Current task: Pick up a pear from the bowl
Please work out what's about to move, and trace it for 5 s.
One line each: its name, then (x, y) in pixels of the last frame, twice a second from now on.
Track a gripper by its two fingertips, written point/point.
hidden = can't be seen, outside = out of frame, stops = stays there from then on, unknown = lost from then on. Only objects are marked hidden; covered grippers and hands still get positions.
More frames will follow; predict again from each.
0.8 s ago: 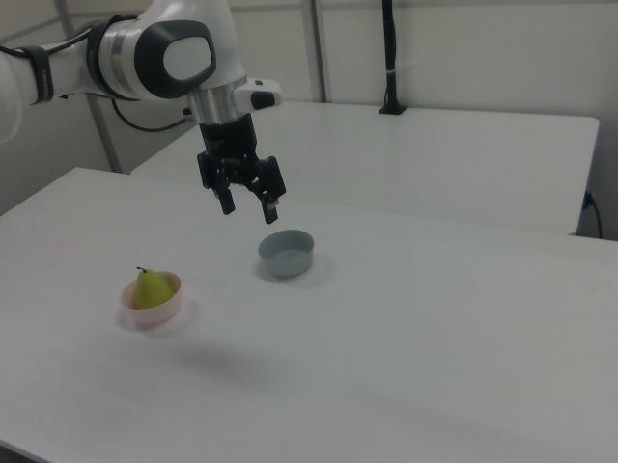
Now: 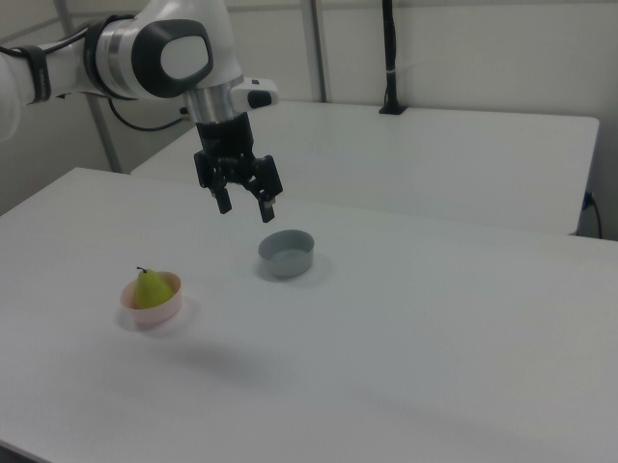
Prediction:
green pear: (153, 290) (153, 290) (153, 290) (152, 291) (152, 291) (151, 292) (153, 292) (158, 292) (161, 278) (164, 256) (171, 240)
gripper: (269, 220)/(230, 213) (210, 203)/(170, 200) (150, 202)/(107, 203) (158, 235)/(114, 239) (160, 266)/(118, 270) (166, 289)/(124, 294) (166, 292)/(132, 296) (174, 292)/(143, 296) (174, 288)/(143, 292) (162, 247)/(130, 251) (190, 240)/(158, 240)

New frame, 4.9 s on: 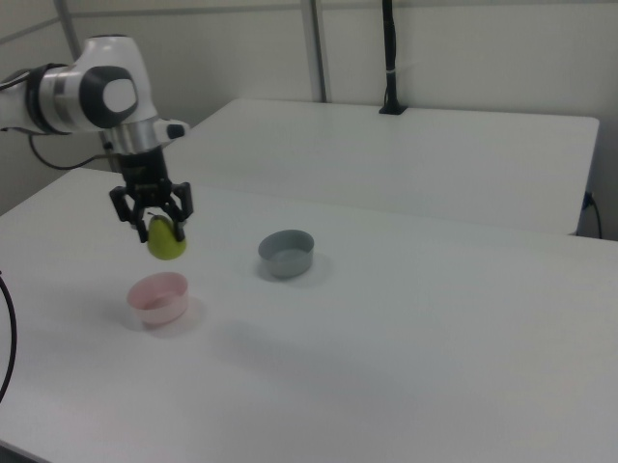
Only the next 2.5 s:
green pear: (166, 237) (203, 255) (241, 273) (262, 294) (264, 308) (264, 308)
gripper: (181, 240)/(149, 241) (245, 248)/(212, 247) (265, 264)/(234, 263) (278, 301)/(246, 301) (280, 308)/(244, 309) (286, 270)/(243, 271)

